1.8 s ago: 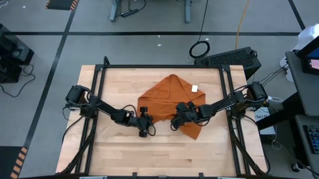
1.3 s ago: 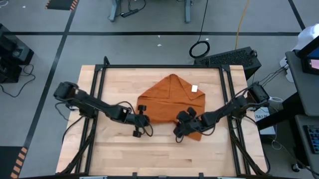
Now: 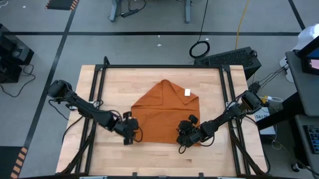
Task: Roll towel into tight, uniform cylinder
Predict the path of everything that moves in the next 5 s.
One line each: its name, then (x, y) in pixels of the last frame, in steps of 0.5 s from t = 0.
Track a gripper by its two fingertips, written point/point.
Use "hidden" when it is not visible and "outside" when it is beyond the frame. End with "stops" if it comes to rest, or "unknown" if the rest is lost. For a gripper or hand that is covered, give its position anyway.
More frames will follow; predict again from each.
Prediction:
robot's left gripper: (137, 127)/(138, 133) (134, 135)/(135, 143) (135, 132)/(138, 141) (134, 131)/(138, 140) (123, 125)/(126, 133) (127, 132)/(129, 141) (147, 119)/(147, 126) (160, 101)/(159, 109) (162, 96)/(161, 104) (161, 93)/(162, 100) (162, 96)/(163, 103)
robot's right gripper: (177, 129)/(179, 125) (177, 126)/(179, 123) (177, 126)/(179, 123) (177, 126)/(179, 123) (177, 127)/(179, 123) (178, 132)/(180, 128) (177, 131)/(179, 127) (186, 120)/(188, 116) (190, 113)/(193, 109) (187, 107)/(190, 104) (187, 101)/(191, 99)

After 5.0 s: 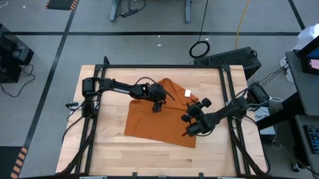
robot's right gripper: (187, 101)/(191, 99) (187, 101)/(190, 98) (191, 100)/(193, 97) (184, 100)/(186, 95) (183, 103)/(185, 98) (182, 101)/(184, 97) (183, 96)/(186, 92) (180, 105)/(181, 100) (181, 103)/(182, 100) (181, 98)/(182, 98) (183, 93)/(183, 93)

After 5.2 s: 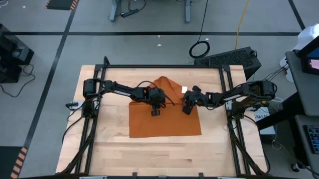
robot's left gripper: (160, 102)/(160, 105) (158, 103)/(158, 107) (159, 103)/(159, 107) (159, 103)/(159, 107) (159, 103)/(159, 107) (159, 103)/(159, 107) (158, 106)/(158, 109) (158, 106)/(158, 110) (157, 104)/(157, 108) (149, 100)/(149, 104) (149, 101)/(150, 104)
robot's right gripper: (182, 99)/(182, 98) (180, 100)/(181, 97) (180, 99)/(181, 98) (180, 100)/(181, 97) (181, 100)/(182, 100) (181, 98)/(181, 97) (185, 84)/(185, 84) (187, 78)/(187, 77) (187, 79)/(190, 77) (182, 97)/(184, 94) (174, 104)/(176, 101)

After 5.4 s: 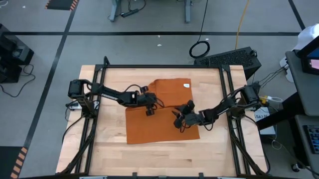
robot's right gripper: (172, 111)/(174, 108) (172, 112)/(174, 109) (172, 112)/(174, 109) (172, 112)/(174, 109) (172, 112)/(174, 109) (171, 114)/(172, 110) (162, 106)/(164, 103) (160, 105)/(161, 100) (158, 116)/(159, 112) stops

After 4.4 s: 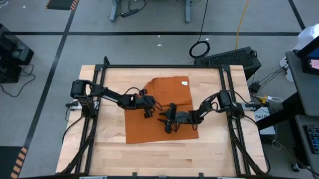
robot's left gripper: (153, 102)/(153, 103) (151, 101)/(152, 104) (152, 98)/(153, 102) (153, 100)/(153, 102) (152, 100)/(152, 100) (148, 98)/(149, 102) (144, 97)/(146, 101) (143, 98)/(144, 102) (145, 98)/(146, 102) (146, 99)/(146, 99) (145, 96)/(145, 96)
robot's right gripper: (158, 118)/(159, 114) (158, 118)/(159, 114) (158, 119)/(160, 114) (159, 119)/(160, 114) (159, 119)/(160, 114) (159, 119)/(160, 114) (159, 119)/(161, 114) (159, 119)/(161, 114) (159, 118)/(161, 114) (159, 118)/(161, 114) (158, 112)/(160, 108)

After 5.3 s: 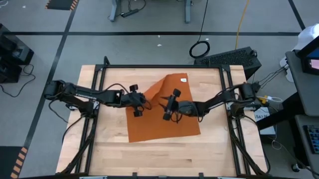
robot's left gripper: (146, 100)/(146, 100) (147, 104)/(147, 104) (146, 105)/(146, 105) (144, 103)/(144, 105) (146, 106)/(146, 114) (147, 103)/(149, 109) (147, 98)/(149, 105) (148, 100)/(150, 107) (148, 101)/(151, 108) (149, 102)/(152, 108) (149, 102)/(151, 106)
robot's right gripper: (158, 102)/(160, 97) (154, 103)/(155, 98) (154, 104)/(155, 99) (154, 101)/(154, 101) (153, 98)/(153, 98) (152, 99)/(152, 99) stops

